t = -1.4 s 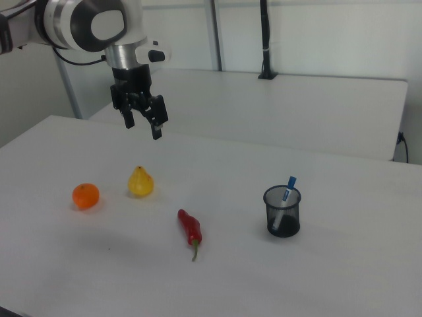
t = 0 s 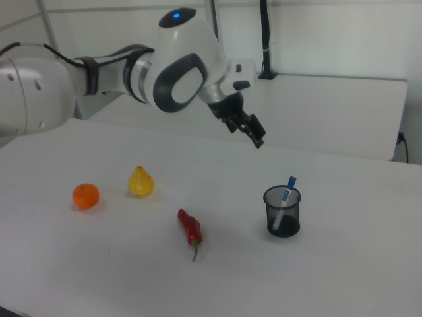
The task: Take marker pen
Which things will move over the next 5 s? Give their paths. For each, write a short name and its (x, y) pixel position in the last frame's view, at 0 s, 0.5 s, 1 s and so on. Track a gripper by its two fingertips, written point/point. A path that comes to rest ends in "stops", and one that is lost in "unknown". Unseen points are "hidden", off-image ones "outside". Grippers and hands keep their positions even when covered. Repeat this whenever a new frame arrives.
blue and white marker pen: (284, 204) (284, 204) (284, 204) (284, 204) (284, 203) (284, 198) (286, 187) (287, 159) (242, 159) (197, 160) (168, 176)
gripper: (260, 144)/(236, 131) (290, 162)/(267, 147) (305, 172)/(281, 159) (310, 181)/(286, 168) (303, 185)/(286, 177) (298, 184)/(294, 182) (303, 165)/(298, 163) (309, 133)/(305, 131) (282, 125)/(278, 123) (222, 140)/(218, 138) (160, 162)/(155, 160)

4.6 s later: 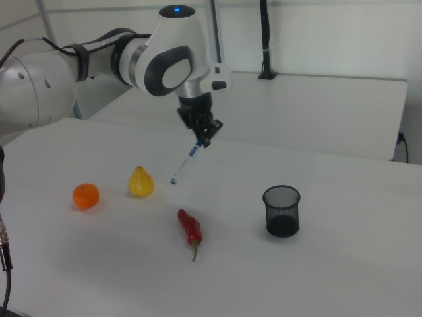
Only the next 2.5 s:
blue and white marker pen: (188, 160) (163, 180) (138, 200) (112, 221) (111, 223) (111, 224)
gripper: (207, 146)/(203, 143) (152, 166)/(147, 165) (124, 187)/(119, 186) (120, 204)/(112, 202) (129, 198)/(113, 195) (151, 159)/(127, 151)

